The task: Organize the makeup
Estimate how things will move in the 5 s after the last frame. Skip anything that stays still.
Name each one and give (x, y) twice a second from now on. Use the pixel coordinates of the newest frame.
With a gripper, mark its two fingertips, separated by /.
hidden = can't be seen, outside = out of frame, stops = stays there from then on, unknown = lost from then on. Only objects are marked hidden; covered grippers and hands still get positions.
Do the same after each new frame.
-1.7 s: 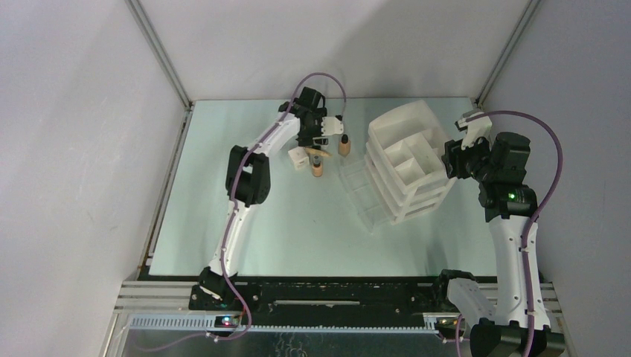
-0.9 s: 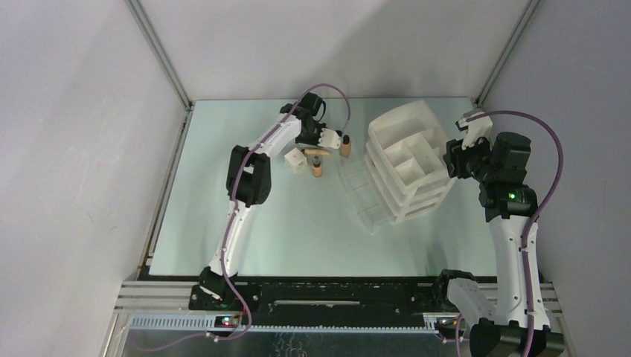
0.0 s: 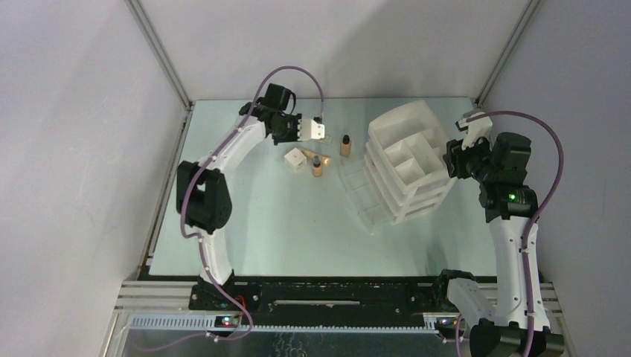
robot's left gripper: (291, 136)/(291, 138) (324, 170)/(322, 173) (358, 189)/(355, 191) (368, 183)/(359, 192) (358, 153)/(348, 173) (310, 114)/(309, 139) (316, 123)/(312, 143) (314, 131)/(309, 148) (314, 127)/(309, 143) (312, 127)/(307, 141) (308, 134)/(306, 137)

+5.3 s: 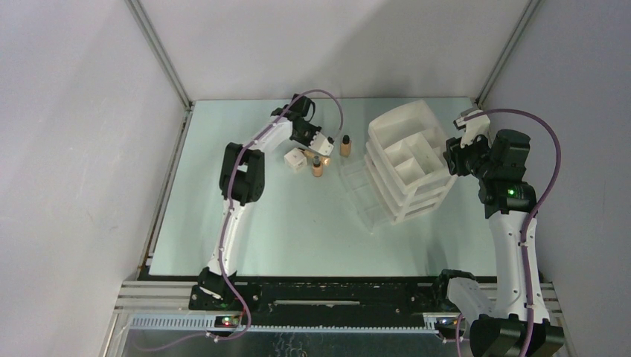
white and yellow cosmetic tube: hidden hidden (304, 137) hidden hidden (361, 193) stops
robot's left gripper: (307, 136)/(307, 136) (303, 128)/(303, 128) (307, 145)/(307, 145) (348, 183)/(348, 183) (362, 175)/(356, 182) (363, 159)/(349, 184) (320, 134)/(317, 157) (314, 128)/(312, 145) (314, 138)/(310, 153) (314, 146)/(309, 157) (314, 148)/(310, 157)

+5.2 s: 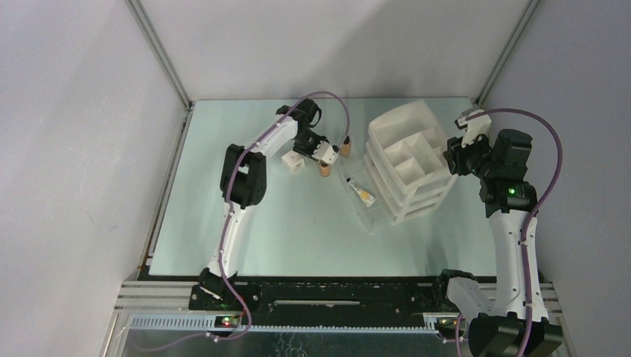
clear plastic drawer: (366, 194) (366, 194) (366, 194) (366, 194) (366, 194) (366, 194) (368, 193) (369, 192) (369, 192) (373, 191) (381, 188)
robot's left gripper: (313, 149)/(309, 156) (312, 150)/(310, 153) (311, 151)/(309, 153) (306, 135)/(305, 137) (315, 149)/(314, 151) (354, 174)/(352, 176) (367, 171)/(361, 178) (362, 155)/(353, 182) (344, 180)/(346, 208) (347, 183)/(354, 208) (355, 182)/(363, 206)
robot's right gripper: (445, 153)/(457, 147) (445, 152)/(457, 147) (445, 152)/(458, 147) (445, 152)/(457, 147) (445, 152)/(457, 147) (445, 152)/(457, 147) (445, 152)/(457, 147) (443, 155)/(455, 149) (444, 155)/(458, 150) (450, 150)/(470, 144) (447, 148)/(461, 144)

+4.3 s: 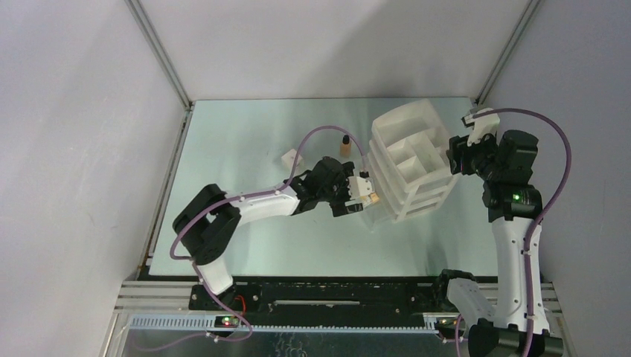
clear plastic drawer: (370, 192) (378, 189) (386, 186) (394, 182) hidden hidden hidden hidden hidden hidden hidden
robot's left gripper: (347, 179)/(353, 206) (350, 185)/(357, 210) (365, 178)/(375, 200) (370, 184)/(383, 202) (377, 185)/(388, 201) (382, 181)/(390, 199) (355, 155)/(365, 182) (310, 145)/(326, 165) (320, 147)/(329, 159) (321, 155)/(327, 162) (320, 158)/(322, 161)
robot's right gripper: (448, 151)/(468, 144) (448, 150)/(466, 144) (446, 148)/(455, 145) (449, 147)/(456, 145) (454, 146)/(457, 145) (454, 147)/(457, 146) (440, 149)/(442, 148) (429, 155)/(445, 147) (433, 155)/(451, 145) stops

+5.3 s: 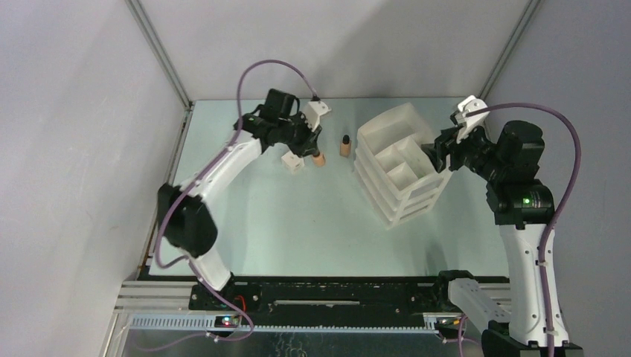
foundation bottle with black cap: (318, 157) (338, 158) (345, 160) (343, 164) (349, 161) (356, 160) (377, 148) (409, 132) (426, 127) (426, 131) (425, 134)
robot's left gripper: (315, 148)/(318, 152) (329, 146)/(331, 152) (345, 148)/(347, 154) (349, 148)/(350, 153) (354, 142)/(356, 147) (362, 141)/(363, 145) (358, 127)/(364, 151) (332, 124)/(342, 153) (328, 129)/(340, 156) (321, 122)/(337, 147) (311, 114)/(329, 136)
robot's right gripper: (422, 146)/(440, 132) (358, 157)/(369, 133) (348, 167)/(356, 142) (352, 170)/(361, 145) (354, 163)/(363, 140) (349, 163)/(354, 145) (363, 151)/(368, 143) (410, 125)/(418, 119) (423, 124)/(433, 118) (419, 127)/(428, 122) (419, 129)/(429, 123)

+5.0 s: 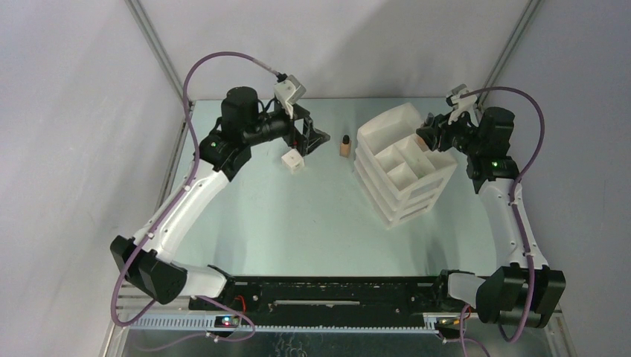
foundation bottle with black cap: (425, 134) (425, 133) (417, 130) (404, 124) hidden hidden hidden hidden hidden (402, 123) (402, 123)
robot's left gripper: (311, 114)/(329, 136) (311, 119)/(330, 139) (311, 119)/(330, 139) (310, 119)/(329, 139) (308, 119)/(327, 139) (307, 119)/(326, 140) (307, 119)/(326, 140) (307, 119)/(326, 139) (305, 120)/(324, 141) (313, 119)/(333, 137) (333, 124)/(350, 137)
robot's right gripper: (419, 129)/(429, 123) (419, 127)/(428, 121) (412, 124)/(423, 118) (395, 111)/(406, 107) (399, 111)/(410, 109) (398, 117)/(409, 115) (398, 114)/(409, 112) (398, 114)/(409, 112) (396, 113)/(413, 111) (398, 110)/(421, 105) (420, 122)/(445, 115)

